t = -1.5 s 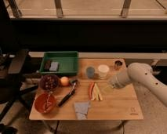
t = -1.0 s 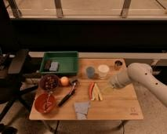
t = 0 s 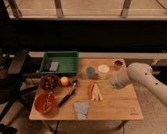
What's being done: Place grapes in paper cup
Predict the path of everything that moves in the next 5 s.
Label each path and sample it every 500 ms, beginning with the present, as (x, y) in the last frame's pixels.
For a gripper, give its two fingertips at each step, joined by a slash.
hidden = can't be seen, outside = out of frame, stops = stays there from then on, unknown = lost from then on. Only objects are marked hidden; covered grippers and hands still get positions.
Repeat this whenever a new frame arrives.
robot's right gripper: (102, 93)/(108, 82) (102, 93)/(108, 82) (102, 93)/(108, 82) (96, 94)/(101, 82) (86, 94)/(91, 82) (79, 94)/(83, 82) (78, 94)/(83, 82) (72, 97)/(77, 84) (67, 94)/(74, 81) (63, 93)/(69, 80) (60, 91)/(66, 78)

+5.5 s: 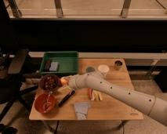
robot's right gripper: (60, 90)/(66, 78) (59, 86)/(65, 73) (56, 85)/(61, 72) (54, 83)/(59, 71) (52, 82)/(56, 70) (52, 82)/(56, 70) (49, 82)/(53, 70) (48, 82)/(52, 70) (48, 85)/(50, 73) stops

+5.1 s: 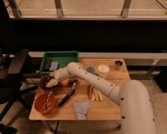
bunch of red grapes: (51, 83) (50, 83) (50, 83) (49, 83) (49, 83) (49, 83) (49, 83) (49, 83) (49, 83) (48, 83) (47, 81)
robot's right gripper: (48, 86)/(51, 74) (48, 88)/(51, 78) (49, 85)/(50, 81) (50, 84)/(50, 83) (50, 84)/(50, 83) (50, 84)/(50, 83) (49, 85)/(50, 82) (49, 89)/(51, 78) (49, 88)/(50, 80) (50, 84)/(50, 83) (50, 84)/(50, 83)

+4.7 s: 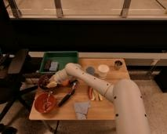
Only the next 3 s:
bunch of red grapes: (48, 83) (46, 80) (44, 77) (44, 74) (52, 77) (57, 77) (58, 77)
robot's right gripper: (50, 84)/(50, 83) (49, 83)/(49, 82) (45, 75)/(45, 74) (48, 75)/(48, 74) (55, 78)/(56, 77) (61, 78)/(62, 77) (62, 78)/(63, 77)

